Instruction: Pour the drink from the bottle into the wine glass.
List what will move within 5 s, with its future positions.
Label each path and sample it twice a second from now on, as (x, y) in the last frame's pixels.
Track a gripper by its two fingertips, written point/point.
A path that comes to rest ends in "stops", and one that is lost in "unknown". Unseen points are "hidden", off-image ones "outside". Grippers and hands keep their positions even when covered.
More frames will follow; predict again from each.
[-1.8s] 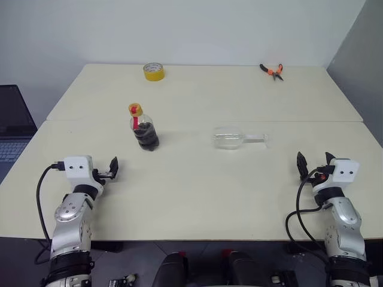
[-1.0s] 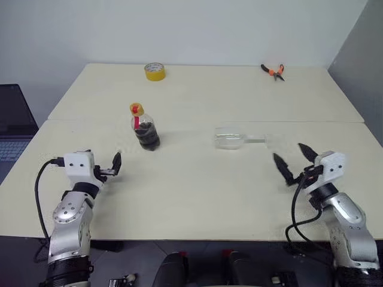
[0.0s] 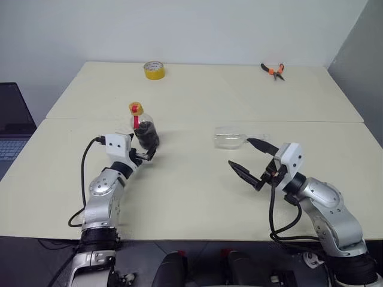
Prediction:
plastic bottle of dark drink: (144, 129) (144, 129) (147, 127) (173, 143) (199, 159) (213, 168) (216, 171) (217, 172) (219, 175) (218, 174) (218, 172)
yellow bottle cap: (136, 109) (136, 109) (139, 107) (169, 122) (199, 137) (216, 147) (222, 151) (224, 152) (227, 157) (224, 157) (224, 152)
left gripper: (133, 133)/(157, 142) (138, 125)/(162, 130) (141, 124)/(160, 127) (172, 139)/(186, 146) (202, 154)/(212, 166) (218, 163)/(224, 177) (222, 168)/(227, 182) (223, 169)/(228, 183) (224, 172)/(229, 185) (222, 169)/(227, 182) (221, 167)/(228, 180)
right gripper: (228, 160)/(247, 139) (226, 156)/(244, 134) (225, 156)/(244, 134) (225, 166)/(242, 141) (225, 175)/(240, 148) (220, 166)/(236, 140) (214, 159)/(231, 136) (214, 154)/(223, 142) (219, 160)/(223, 148) (226, 171)/(229, 148) (217, 158)/(232, 137)

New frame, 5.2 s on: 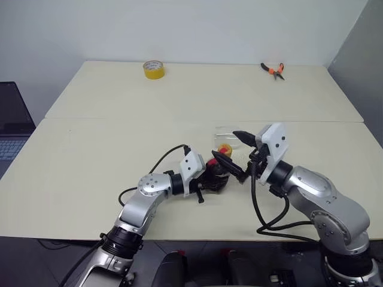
right gripper: (212, 151)/(233, 132) (215, 148)/(223, 140) (215, 149)/(223, 141) (219, 153)/(221, 142) (216, 151)/(227, 135) (211, 146)/(233, 126) (218, 150)/(238, 130) (224, 155)/(244, 134) (221, 151)/(242, 133) (233, 160)/(252, 141) (220, 156)/(239, 141)

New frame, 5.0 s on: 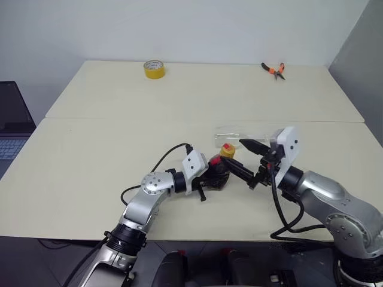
right gripper: (220, 156)/(239, 141) (220, 151)/(230, 142) (222, 149)/(231, 142) (222, 148)/(233, 140) (221, 148)/(236, 135) (220, 147)/(239, 131) (225, 150)/(243, 133) (232, 155)/(249, 138) (226, 152)/(243, 136) (221, 149)/(232, 139) (222, 147)/(230, 140)

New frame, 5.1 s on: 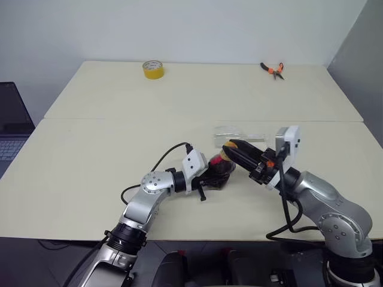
plastic bottle of dark drink: (221, 168) (221, 167) (222, 166) (221, 163) (203, 152) (167, 132) (164, 130) (163, 130) (163, 130) (162, 130) (159, 130)
yellow bottle cap: (230, 148) (262, 164) (294, 183) (292, 185) (289, 186) hidden hidden (290, 187) hidden (288, 186) (287, 185)
left gripper: (223, 162)/(230, 175) (224, 161)/(230, 175) (224, 161)/(231, 174) (223, 158)/(230, 171) (203, 148)/(213, 158) (164, 128)/(176, 135) (159, 133)/(176, 140) (156, 145)/(178, 156) (166, 160)/(182, 179) (190, 152)/(202, 175) (197, 149)/(210, 173)
right gripper: (223, 146)/(230, 140) (254, 162)/(262, 157) (284, 180)/(295, 177) (274, 183)/(293, 176) (254, 177)/(275, 162) (214, 169)/(231, 145) (213, 175)/(230, 150) (222, 176)/(238, 152) (243, 159)/(261, 138) (254, 154)/(262, 130) (254, 144)/(259, 122)

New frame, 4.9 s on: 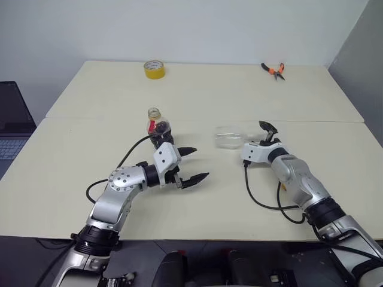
clear wine glass: (239, 139) (241, 132) (218, 123) (219, 126) (220, 129) (227, 130) stops
left gripper: (197, 149)/(209, 173) (198, 148)/(211, 172) (178, 149)/(191, 171) (176, 145)/(190, 167) (174, 141)/(188, 163) (173, 131)/(188, 155) (171, 127)/(188, 150) (168, 124)/(187, 145) (152, 132)/(178, 146) (139, 132)/(167, 141) (144, 131)/(168, 139)
right gripper: (254, 146)/(259, 121) (254, 135)/(257, 127) (221, 136)/(227, 134) (216, 143)/(227, 137) (211, 149)/(227, 139) (208, 154)/(226, 141) (220, 164)/(238, 147) (232, 173)/(250, 154) (231, 179)/(246, 152) (227, 172)/(241, 144) (225, 170)/(240, 141)

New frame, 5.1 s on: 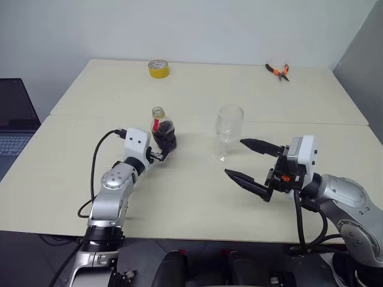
plastic bottle of dark drink: (163, 130) (161, 129) (175, 115) (192, 97) (205, 91) (211, 92) (211, 89) (211, 85) (211, 83) (211, 81) (212, 78)
left gripper: (145, 131)/(169, 139) (153, 127)/(168, 133) (168, 113)/(180, 121) (186, 95)/(196, 105) (198, 85)/(206, 95) (204, 80)/(210, 91) (204, 78)/(210, 87) (204, 75)/(211, 82) (204, 73)/(211, 80) (204, 70)/(211, 77) (205, 68)/(212, 74)
right gripper: (224, 169)/(240, 141) (224, 169)/(240, 139) (225, 161)/(243, 134) (227, 152)/(247, 128) (228, 141)/(251, 120) (227, 137)/(251, 117) stops

